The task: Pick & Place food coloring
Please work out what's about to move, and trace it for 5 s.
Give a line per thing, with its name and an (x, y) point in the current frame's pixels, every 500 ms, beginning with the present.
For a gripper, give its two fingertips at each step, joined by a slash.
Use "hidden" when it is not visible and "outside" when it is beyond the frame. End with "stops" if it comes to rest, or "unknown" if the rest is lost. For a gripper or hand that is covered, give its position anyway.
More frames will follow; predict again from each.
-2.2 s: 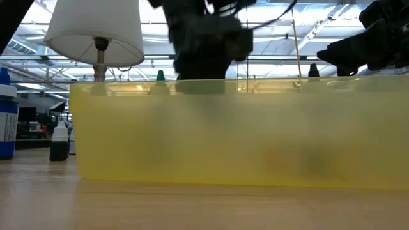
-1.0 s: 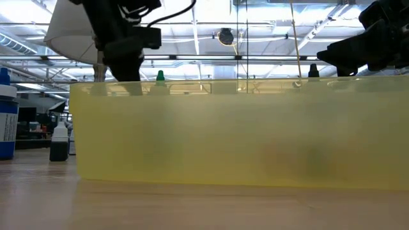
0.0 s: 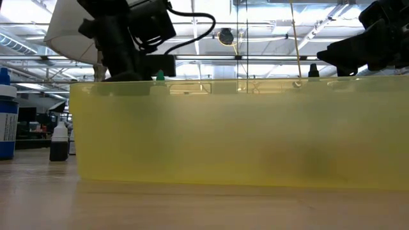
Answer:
small dark dropper bottle: hidden hidden hidden hidden hidden hidden hidden hidden (198, 34) (214, 64) (235, 107)
robot's left gripper: (159, 133)/(155, 135) (157, 135)/(153, 137) (157, 136)/(154, 136) (155, 136)/(153, 137) (154, 142)/(152, 143) (157, 141)/(155, 142) (156, 141)/(156, 142) (159, 117)/(159, 118) (183, 52)/(182, 50) (232, 44)/(232, 42) (245, 91)/(244, 90)

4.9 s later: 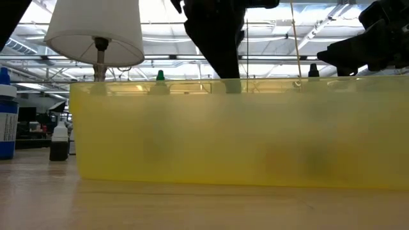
small dark dropper bottle: (235, 103) (232, 122) (229, 140) (228, 147) stops
robot's left gripper: (239, 87)/(238, 86) (241, 123)/(241, 123) (234, 140)/(235, 141) (243, 111)/(245, 106) (183, 41)/(183, 36) (122, 85)/(129, 84) (124, 101)/(134, 100) (120, 121)/(130, 121) (120, 129)/(130, 128) (124, 128)/(133, 128) (126, 123)/(130, 122)

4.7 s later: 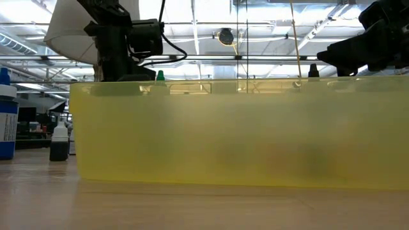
purple food coloring bottle: hidden (137, 86) (166, 3) (136, 62) (120, 76) (116, 85) (118, 98) (120, 111) (116, 111) stops
robot's left gripper: (125, 128)/(132, 128) (142, 89)/(146, 86) outside (148, 68)/(148, 59) (132, 70)/(132, 60) (124, 98)/(125, 95) (137, 94)/(145, 78) (112, 51)/(111, 44) (119, 41)/(123, 34) (93, 30)/(103, 22) (25, 75)/(38, 70)

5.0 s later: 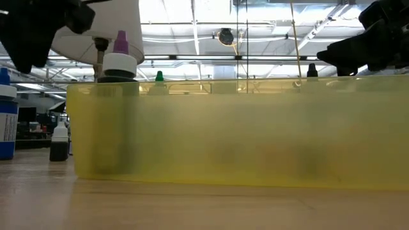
blue food coloring bottle: (3, 118) (2, 118) (1, 118) (18, 97) (35, 76) (45, 64) hidden (193, 90) (196, 117) stops
robot's left gripper: (25, 75)/(38, 70) (13, 97)/(27, 91) outside outside outside/(4, 113) (110, 1)/outside (183, 5)/outside (189, 88)/(194, 81) (193, 113)/(198, 110) (187, 107)/(200, 94) (144, 44)/(153, 35)

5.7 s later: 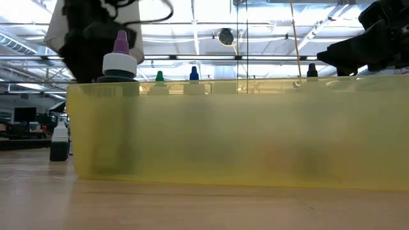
small labeled dropper bottle: (74, 141) (74, 141) (74, 141) (74, 141) (74, 141) (74, 141) (74, 140) (75, 140) (103, 73) (174, 21) (204, 52)
robot's left gripper: (91, 97)/(105, 95) (71, 133)/(87, 134) (71, 140)/(88, 141) (73, 140)/(84, 141) (75, 140)/(82, 141) (77, 140)/(85, 140) (78, 140)/(83, 140) (78, 141)/(80, 141) (119, 92)/(121, 89) outside (234, 75)/(238, 70)

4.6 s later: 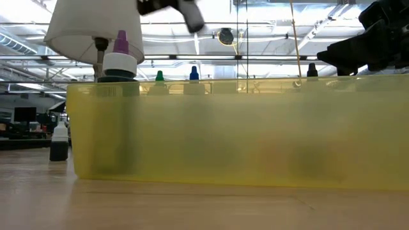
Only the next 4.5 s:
small labeled dropper bottle: (190, 13) (207, 62) (224, 111) (238, 151) stops
robot's left gripper: (196, 9)/(198, 2) (234, 92)/(237, 89) (231, 127)/(236, 124) (227, 118)/(244, 103) (167, 32)/(172, 15) (81, 72)/(82, 73) (65, 114)/(71, 116) (60, 142)/(65, 144) (59, 145)/(63, 147) (64, 146)/(67, 146)

